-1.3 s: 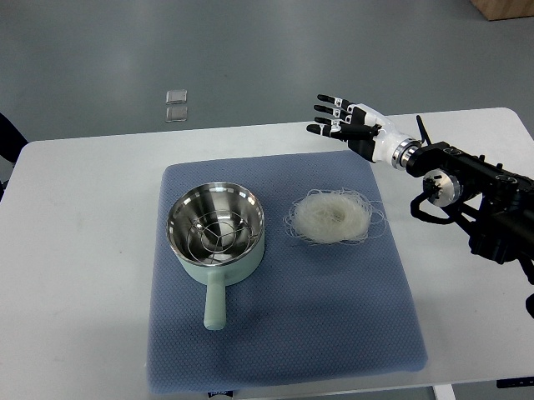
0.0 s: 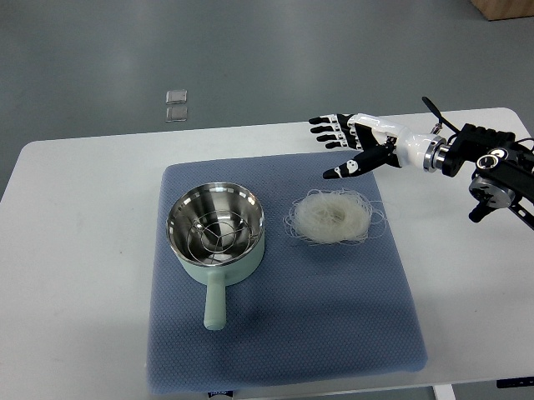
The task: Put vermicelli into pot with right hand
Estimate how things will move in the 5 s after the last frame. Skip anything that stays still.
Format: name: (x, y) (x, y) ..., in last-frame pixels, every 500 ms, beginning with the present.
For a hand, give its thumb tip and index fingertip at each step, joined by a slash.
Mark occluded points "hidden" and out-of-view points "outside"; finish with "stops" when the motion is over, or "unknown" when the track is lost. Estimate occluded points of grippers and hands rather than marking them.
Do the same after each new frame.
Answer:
white vermicelli bundle: (332, 217) (332, 217) (331, 218) (329, 220) (326, 221) (327, 220) (314, 171) (242, 156) (203, 195) (209, 227) (209, 227)
right robot hand: (325, 175)/(310, 121) (336, 206)/(309, 153) (343, 231)/(310, 179) (346, 244)/(311, 195) (340, 242)/(316, 199) (335, 237)/(320, 196) (319, 188)/(308, 144) (258, 173)/(237, 124) (226, 208)/(189, 168) (240, 206)/(187, 142) (264, 181)/(232, 133)

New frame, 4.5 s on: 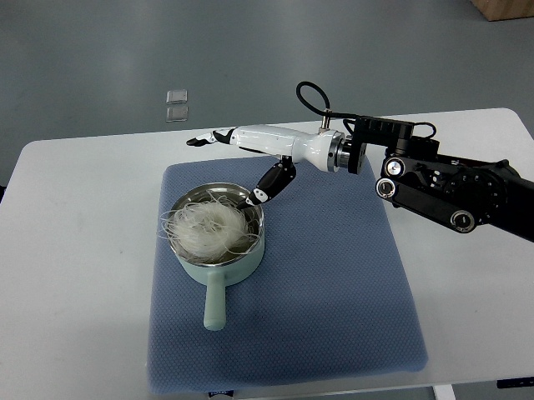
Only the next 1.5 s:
right robot hand: (239, 206)/(187, 143) (264, 181)/(232, 133) (288, 157)/(277, 123) (312, 132)/(321, 113)

